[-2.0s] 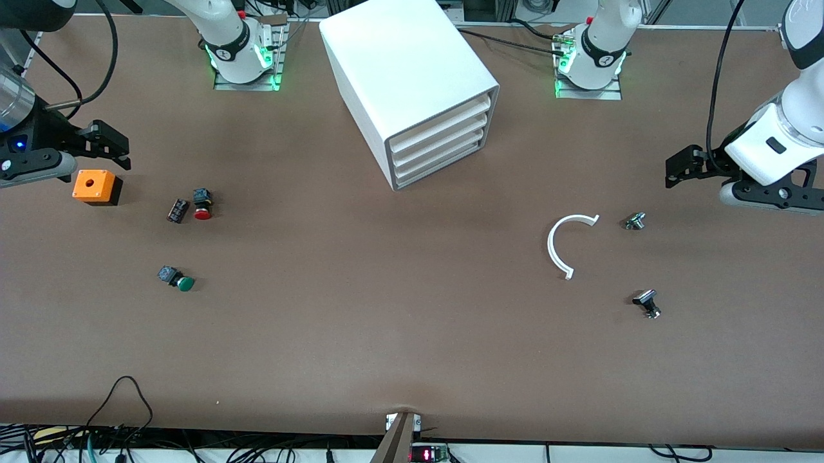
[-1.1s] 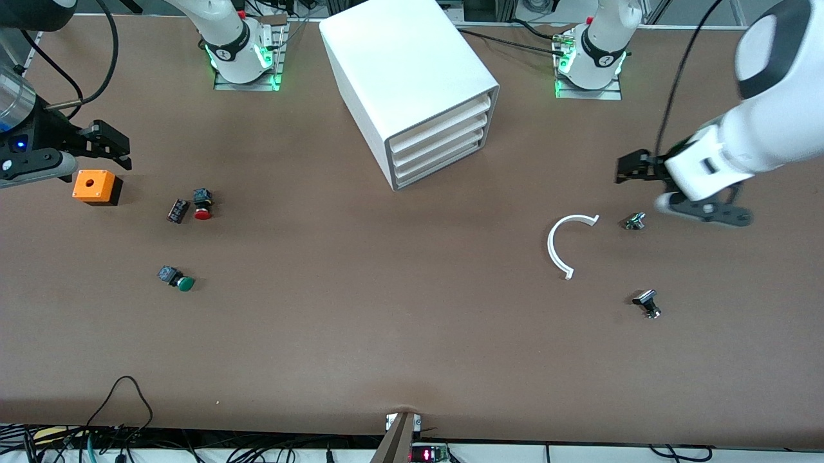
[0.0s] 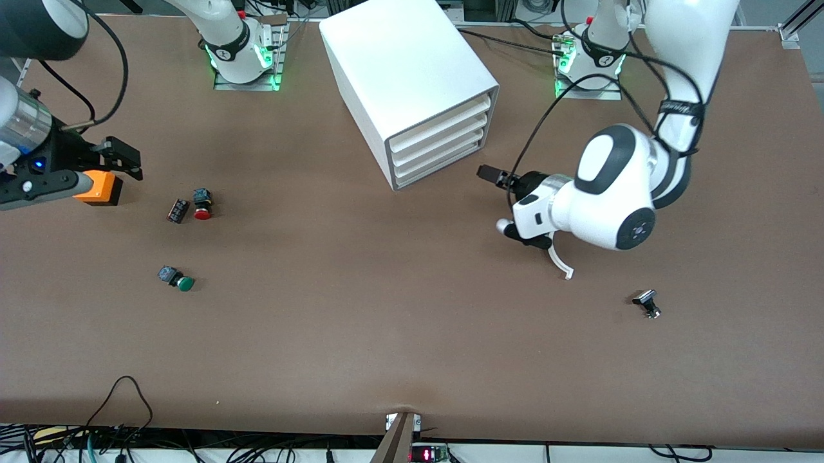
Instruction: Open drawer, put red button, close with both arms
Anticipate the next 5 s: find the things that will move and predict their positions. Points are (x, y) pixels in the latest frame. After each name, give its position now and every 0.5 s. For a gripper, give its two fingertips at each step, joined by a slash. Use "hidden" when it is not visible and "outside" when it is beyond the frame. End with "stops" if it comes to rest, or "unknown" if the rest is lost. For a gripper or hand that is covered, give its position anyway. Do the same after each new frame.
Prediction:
red push button: (202, 203) (202, 203) (202, 203) (202, 203) (202, 203) (202, 203) (202, 203) (202, 203) (202, 203) (198, 213) (195, 221)
white drawer: (416, 107) (416, 107) (416, 107) (416, 107) (416, 107) (416, 108) (423, 117) (433, 131) (440, 141) (446, 150) (451, 157)
robot's left gripper: (477, 172)/(506, 184) (448, 166)/(475, 176) (428, 148)/(456, 160) (417, 145)/(445, 157) (420, 145)/(434, 151) (423, 145)/(432, 149) (428, 154)/(437, 158) (436, 170)/(445, 173) (443, 180)/(453, 183) (449, 187)/(459, 190) (454, 204)/(476, 207)
robot's right gripper: (87, 188)/(139, 177) (98, 193)/(148, 183) (121, 204)/(166, 193) (156, 222)/(195, 210) (167, 215)/(202, 205) (180, 206)/(212, 197) (186, 203)/(216, 194) (190, 203)/(215, 196) (196, 202)/(210, 199) (188, 209)/(203, 206) (182, 216)/(199, 213)

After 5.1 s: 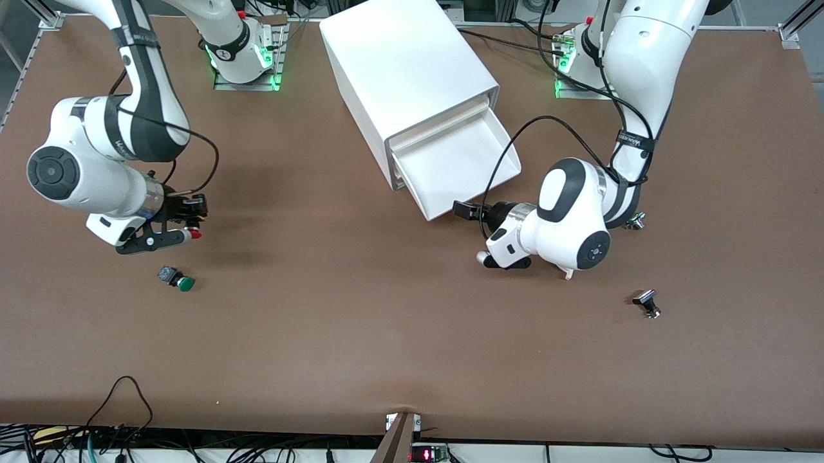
red push button: (194, 223) (234, 214) (327, 194) (405, 184) (447, 173) stops
robot's left gripper: (453, 206)/(478, 208) (484, 228)/(515, 224) (523, 246)/(559, 235) (551, 254)/(588, 241) (555, 255)/(592, 241) (556, 255)/(593, 241) (550, 260)/(586, 244) (519, 262)/(552, 244) (484, 248)/(516, 230) (460, 230)/(492, 216) (454, 212)/(486, 198)
robot's right gripper: (185, 216)/(202, 213) (231, 205)/(248, 203) (323, 183)/(340, 185) (401, 181)/(417, 186) (444, 164)/(460, 169) (451, 163)/(466, 168) (445, 165)/(467, 173) (407, 174)/(444, 187) (286, 196)/(331, 201) (176, 195)/(220, 190) (87, 168)/(134, 153)

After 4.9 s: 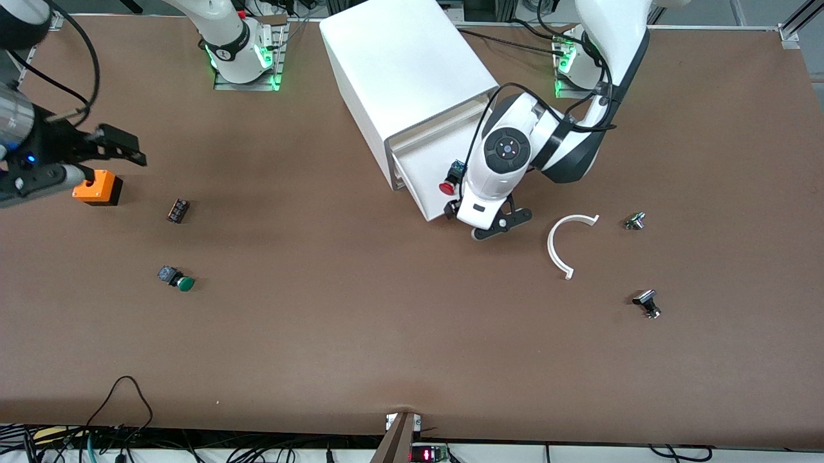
red push button: (452, 177) (448, 172) (439, 160) (428, 146) hidden hidden hidden hidden hidden hidden hidden
white drawer: (452, 158) (448, 153) (439, 140) (428, 125) (421, 115) (417, 109) stops
robot's left gripper: (454, 214)/(487, 201) (450, 208)/(483, 194) (440, 197)/(472, 183) (424, 180)/(455, 166) (420, 169)/(451, 156) (416, 165)/(447, 152) (436, 187)/(467, 172) (503, 219)/(533, 196) (572, 219)/(607, 197) (637, 198)/(681, 184) (682, 169)/(733, 172)
robot's right gripper: (94, 174)/(141, 160) (79, 156)/(127, 140) (77, 157)/(125, 141) (71, 158)/(121, 141) (64, 162)/(116, 146) stops

